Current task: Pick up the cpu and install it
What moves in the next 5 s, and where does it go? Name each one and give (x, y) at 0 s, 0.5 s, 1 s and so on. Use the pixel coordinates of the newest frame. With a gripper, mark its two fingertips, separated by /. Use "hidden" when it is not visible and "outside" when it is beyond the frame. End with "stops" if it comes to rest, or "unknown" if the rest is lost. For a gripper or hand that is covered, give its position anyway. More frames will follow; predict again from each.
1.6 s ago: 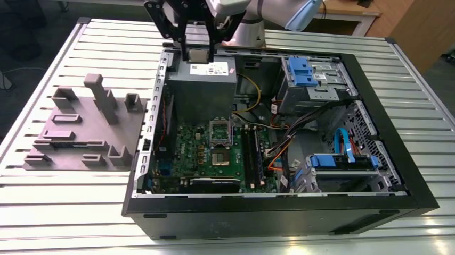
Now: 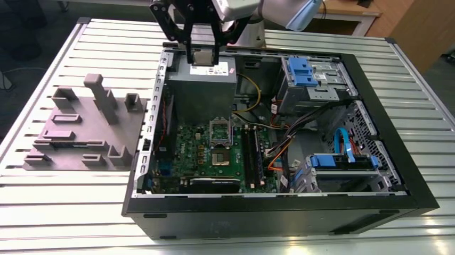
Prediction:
square silver CPU: (203, 58) (205, 58) (207, 59) (214, 59) (217, 60) (217, 60) (218, 61) (219, 62) (219, 62) (218, 64) (218, 68)
gripper: (215, 62)/(192, 61) (215, 62)/(192, 61) (219, 62)/(196, 61) (225, 62)/(202, 61) (230, 63)/(208, 62) (231, 64)/(208, 63) (231, 65)/(208, 64) (231, 65)/(208, 64) (231, 65)/(208, 64) (230, 67)/(207, 66) (230, 72)/(207, 71)

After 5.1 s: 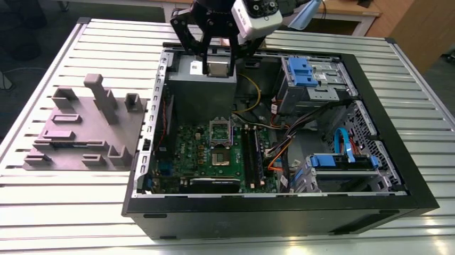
square silver CPU: (218, 69) (218, 75) (218, 82) (217, 84) (217, 85) (217, 87) (217, 88) (217, 90) (218, 93) (219, 96) (220, 100)
gripper: (230, 73)/(207, 72) (229, 80)/(207, 79) (229, 87)/(207, 85) (229, 89)/(207, 87) (229, 89)/(207, 88) (229, 89)/(207, 88) (229, 91)/(207, 90) (229, 94)/(207, 93) (229, 98)/(208, 96) (231, 100)/(210, 99) (232, 104)/(211, 103)

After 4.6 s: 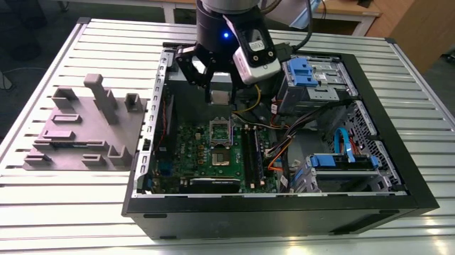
square silver CPU: (220, 97) (220, 100) (220, 103) (221, 107) (221, 109) (221, 112) (221, 112) (221, 114) (221, 116) stops
gripper: (231, 101)/(210, 100) (232, 105)/(211, 103) (232, 108)/(211, 107) (232, 111)/(212, 110) (232, 114)/(212, 113) (232, 115)/(212, 114) (232, 116)/(212, 115) (232, 118)/(212, 117) (232, 120)/(212, 119) (232, 121)/(212, 120) (233, 124)/(213, 123)

